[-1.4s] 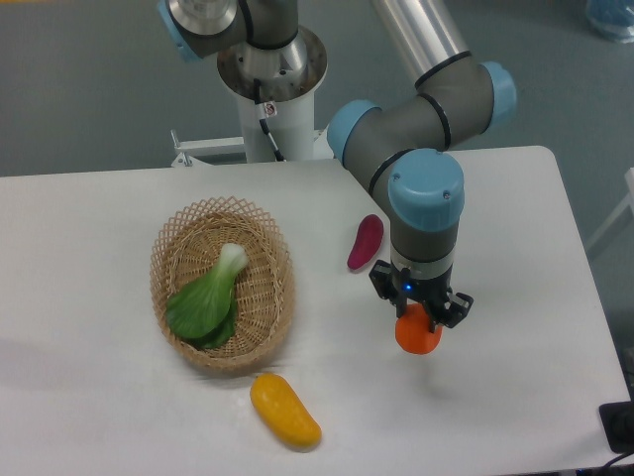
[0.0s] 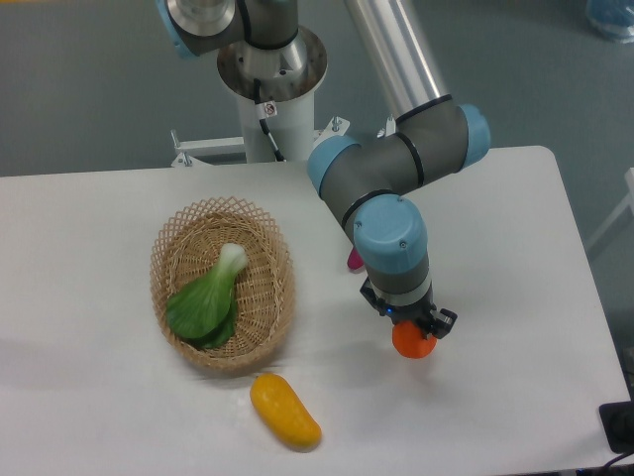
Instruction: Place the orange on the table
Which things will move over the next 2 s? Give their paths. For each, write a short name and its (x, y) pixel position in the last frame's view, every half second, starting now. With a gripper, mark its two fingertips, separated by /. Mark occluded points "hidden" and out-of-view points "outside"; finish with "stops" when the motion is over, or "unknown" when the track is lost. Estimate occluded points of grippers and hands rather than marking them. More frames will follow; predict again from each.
orange: (414, 336) (404, 339) (388, 340) (376, 322) (376, 322)
robot gripper: (396, 325)/(430, 337) (386, 329)/(423, 342) (369, 327)/(424, 345) (381, 322)/(440, 345) (399, 310)/(459, 338)

